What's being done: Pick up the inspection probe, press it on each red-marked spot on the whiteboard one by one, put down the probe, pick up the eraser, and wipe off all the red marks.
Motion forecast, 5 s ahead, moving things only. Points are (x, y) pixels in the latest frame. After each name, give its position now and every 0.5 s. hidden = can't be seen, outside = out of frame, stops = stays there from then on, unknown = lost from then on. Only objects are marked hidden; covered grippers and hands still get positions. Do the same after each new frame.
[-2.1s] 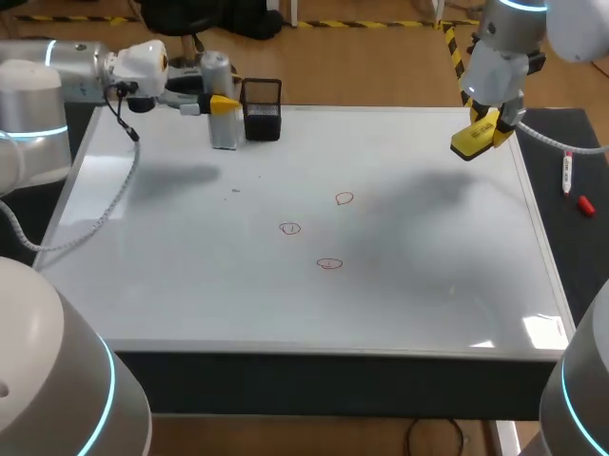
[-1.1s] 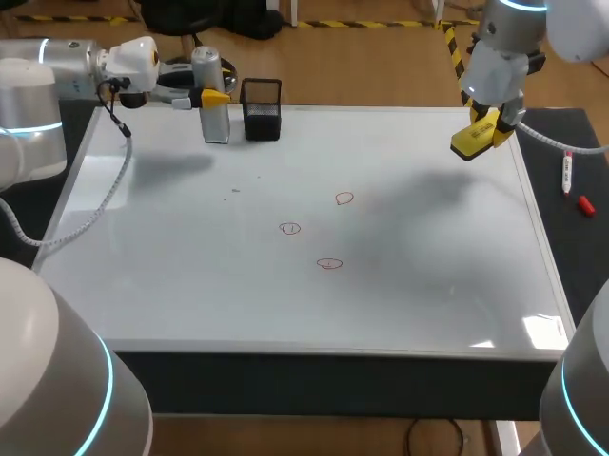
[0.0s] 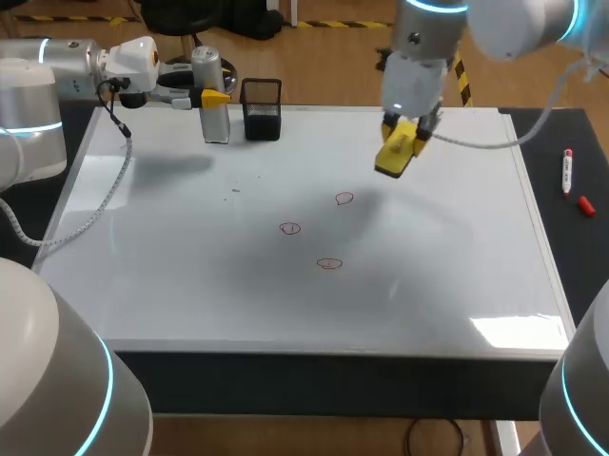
yellow whiteboard eraser: (399, 149) (352, 165) (316, 188) (288, 203) (274, 214) (273, 221) (277, 226) (291, 227) (311, 227) (311, 211) (301, 204)
robot's right gripper: (403, 145) (357, 162) (315, 183) (285, 199) (278, 210) (275, 218) (283, 223) (294, 224) (319, 223) (315, 211) (308, 195)

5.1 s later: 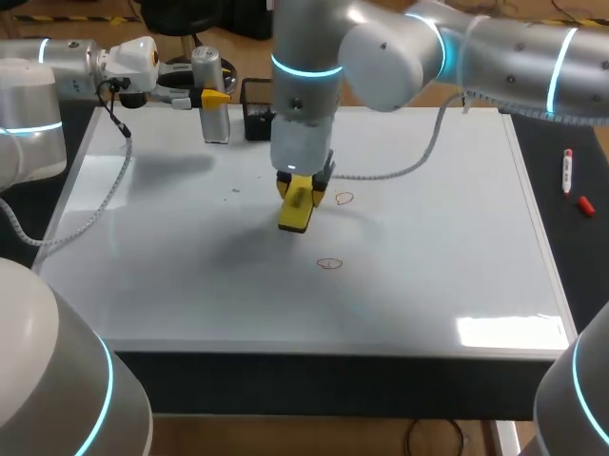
yellow whiteboard eraser: (299, 203) (280, 218) (271, 230) (284, 236) (302, 233) (319, 207) (354, 180) (398, 159) (435, 142) (453, 131) (465, 124)
robot's right gripper: (303, 197) (275, 217) (273, 228) (286, 231) (306, 231) (321, 200) (347, 181) (404, 156) (446, 137) (462, 130) (474, 122)

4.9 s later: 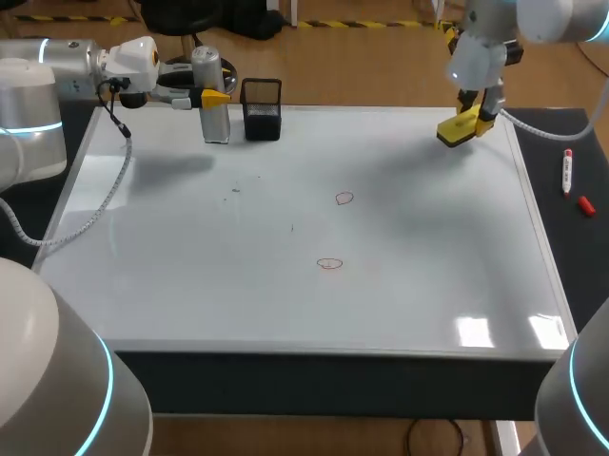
silver inspection probe: (211, 95) (211, 95) (221, 98) (231, 102) (241, 105) (285, 119) (324, 138) (340, 148) (346, 154) (348, 158) (348, 160)
robot's left gripper: (223, 83) (223, 83) (223, 83) (224, 83) (253, 94) (303, 106) (338, 128) (355, 141) (363, 146) stops

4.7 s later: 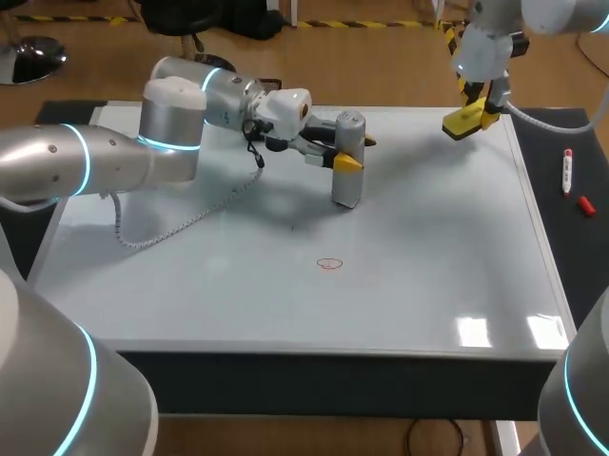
silver inspection probe: (348, 160) (348, 160) (342, 149) (323, 134) (286, 121) (250, 113) (217, 103) (206, 103) (201, 104) stops
yellow whiteboard eraser: (469, 119) (469, 119) (469, 119) (469, 119) (469, 119) (469, 119) (469, 119) (469, 119) (469, 119) (462, 123) (430, 135)
robot's left gripper: (363, 151) (362, 151) (362, 143) (338, 124) (301, 111) (258, 101) (228, 90) (217, 90) (212, 91) stops
robot's right gripper: (478, 117) (478, 117) (478, 117) (478, 117) (478, 117) (478, 117) (478, 117) (478, 117) (478, 117) (475, 118) (442, 133)

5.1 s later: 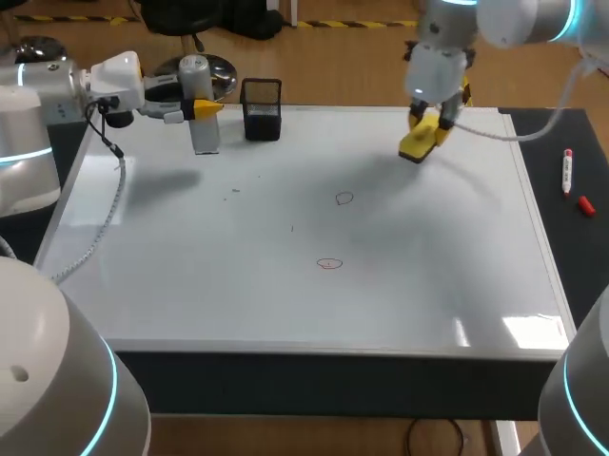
yellow whiteboard eraser: (422, 138) (384, 158) (346, 178) (339, 185) (333, 190) (332, 193) (334, 196) (346, 199) (361, 201) (358, 186) (355, 171)
robot's right gripper: (431, 135) (380, 153) (352, 171) (342, 186) (336, 186) (336, 189) (336, 191) (349, 195) (364, 198) (366, 193) (358, 164)

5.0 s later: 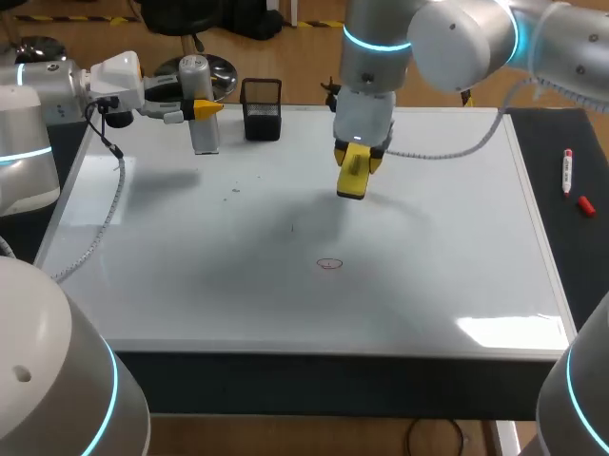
silver inspection probe: (200, 105) (200, 105) (200, 105) (200, 105) (200, 105) (205, 107) (222, 129) (246, 167) (277, 195) (306, 213) (325, 220)
yellow whiteboard eraser: (355, 171) (388, 146) (422, 120) (434, 113) (441, 110) stops
robot's left gripper: (211, 91) (211, 91) (211, 91) (212, 91) (211, 91) (211, 91) (232, 112) (259, 158) (290, 187) (322, 202) (342, 210)
robot's right gripper: (358, 164) (386, 147) (429, 114) (448, 107) stops

